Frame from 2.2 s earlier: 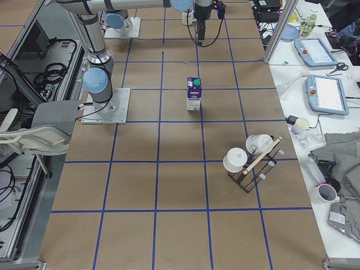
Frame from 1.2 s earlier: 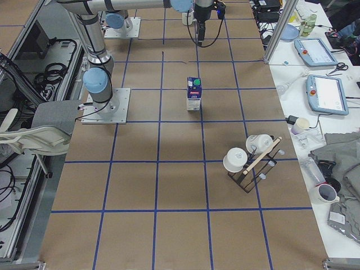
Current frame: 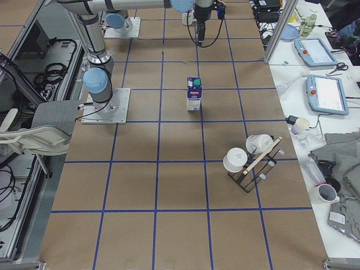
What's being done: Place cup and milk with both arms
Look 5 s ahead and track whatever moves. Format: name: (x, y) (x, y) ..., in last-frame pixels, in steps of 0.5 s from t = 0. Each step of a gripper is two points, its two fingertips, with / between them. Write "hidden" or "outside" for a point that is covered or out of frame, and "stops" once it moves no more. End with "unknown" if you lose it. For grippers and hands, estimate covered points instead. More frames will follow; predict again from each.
blue and white milk carton: (194, 94) (194, 94) (194, 94) (194, 94) (194, 94) (194, 94) (194, 94) (194, 94) (195, 93) (196, 89) (198, 86)
white cup: (188, 18) (188, 18) hidden hidden hidden (188, 18) (190, 16) (192, 19) (193, 26) hidden hidden
robot's left gripper: outside outside outside outside/(189, 3) (187, 11)/(187, 17) (186, 15)/(186, 19) (188, 16)/(188, 16) (192, 19)/(192, 20) (194, 32)/(194, 33) (191, 47)/(191, 47) (190, 52)/(190, 52)
robot's right gripper: (199, 35)/(199, 45) (199, 35)/(199, 46) (199, 46)/(200, 57) (200, 66)/(201, 78) (199, 74)/(200, 86) (197, 77)/(198, 89) (194, 80)/(195, 92) (193, 82)/(194, 93) (193, 84)/(193, 92) (194, 84)/(194, 90) (196, 81)/(197, 87)

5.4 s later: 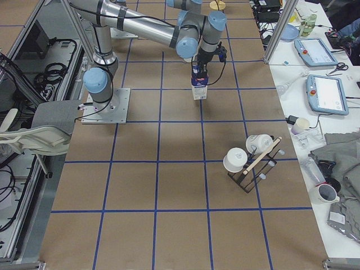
blue and white milk carton: (199, 83) (196, 72) (193, 61) (191, 55) stops
robot's left gripper: (190, 51)/(191, 53) (197, 31)/(199, 35) (198, 6)/(199, 11) outside/(197, 1) outside outside/(198, 0) outside/(198, 0) outside/(198, 0) outside outside outside
robot's right gripper: (198, 74)/(199, 80) (196, 59)/(197, 64) (192, 47)/(192, 52) (189, 44)/(188, 49) (188, 45)/(188, 50) (189, 44)/(188, 51) (192, 39)/(191, 49) (200, 33)/(200, 43) (203, 38)/(204, 49) (199, 40)/(200, 52) (197, 41)/(198, 52)

